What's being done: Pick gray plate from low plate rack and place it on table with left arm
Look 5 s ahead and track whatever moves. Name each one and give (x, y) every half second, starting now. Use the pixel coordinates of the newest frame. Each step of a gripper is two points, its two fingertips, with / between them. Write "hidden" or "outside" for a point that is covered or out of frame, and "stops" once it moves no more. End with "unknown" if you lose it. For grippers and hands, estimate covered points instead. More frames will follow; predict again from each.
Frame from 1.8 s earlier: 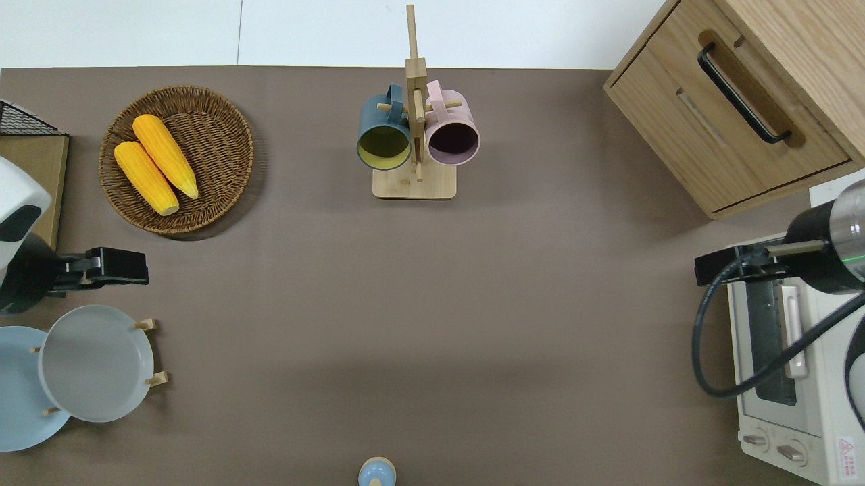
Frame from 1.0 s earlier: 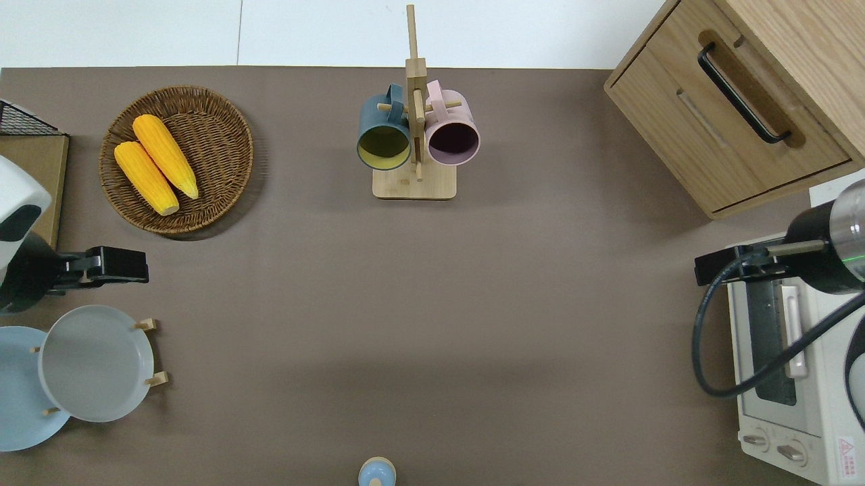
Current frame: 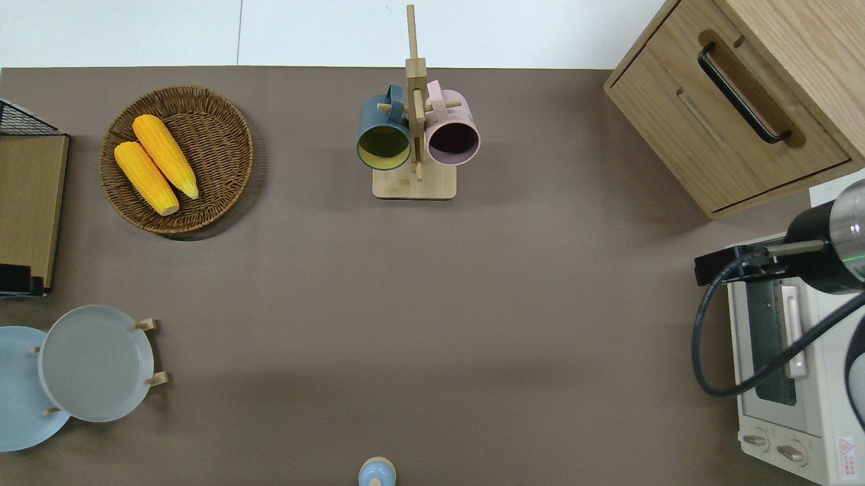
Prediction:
robot's left gripper: (37, 289)/outside outside (7, 331)/outside (43, 343)/outside (80, 349)/(15, 359) (95, 358)/(31, 365) (103, 361)/(43, 369) (91, 363)/(65, 366) (78, 365)/(72, 365) (74, 362)/(69, 363) (63, 363)/(57, 364)

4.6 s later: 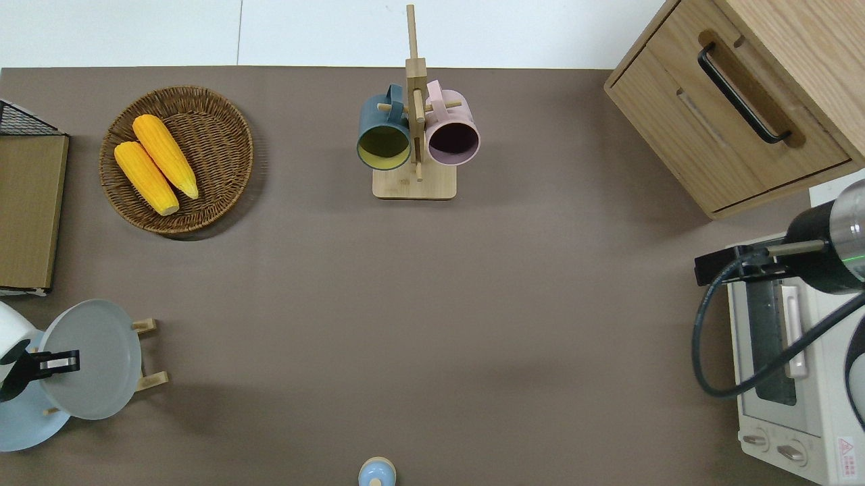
gray plate: (89, 359) (95, 360) (101, 361) (114, 364) (159, 373) (199, 381) (221, 380) (241, 375) (252, 369) (253, 365) (261, 360)
robot's left gripper: (72, 362)/(67, 362) (64, 363)/(58, 364) (54, 367)/(47, 368) (93, 366)/(88, 367) (143, 369)/(139, 371) (176, 382)/(171, 382) (197, 382)/(194, 382) (227, 372)/(224, 372) (237, 368)/(230, 368) (242, 360)/(203, 358) (200, 339)/(152, 338)

